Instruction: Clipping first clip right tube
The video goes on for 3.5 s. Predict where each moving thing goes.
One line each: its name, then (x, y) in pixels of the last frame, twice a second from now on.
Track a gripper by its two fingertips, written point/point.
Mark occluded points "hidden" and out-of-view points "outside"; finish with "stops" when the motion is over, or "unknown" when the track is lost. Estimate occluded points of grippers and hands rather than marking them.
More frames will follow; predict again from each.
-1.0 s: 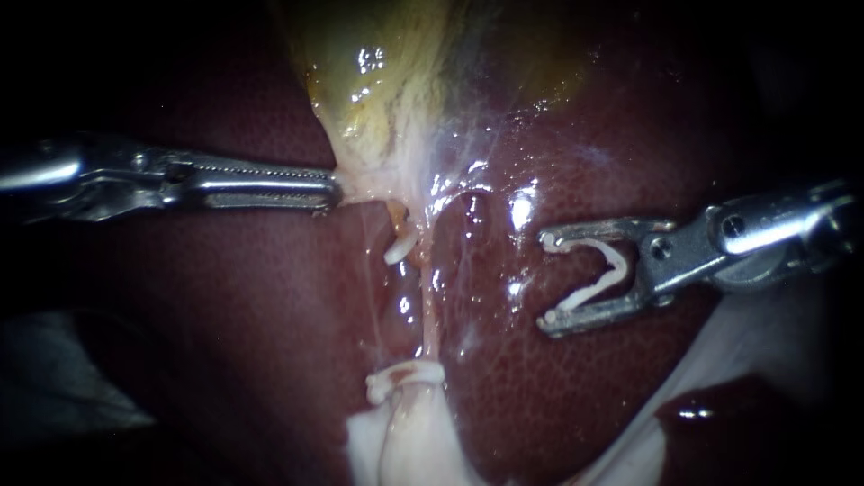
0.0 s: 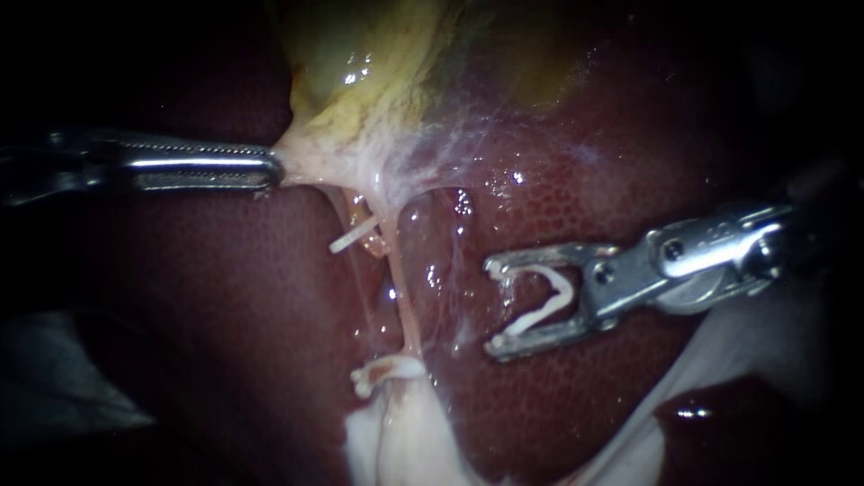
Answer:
white surgical clip: (537, 300) (468, 320) (432, 335) (418, 347) (405, 358) stops
right gripper: (489, 266)/(490, 350) (430, 291)/(413, 368) (395, 309)/(377, 381) (376, 323)/(367, 392) (357, 337)/(358, 402) (354, 345)/(357, 395) (354, 351)/(358, 384) (354, 356)/(359, 375)

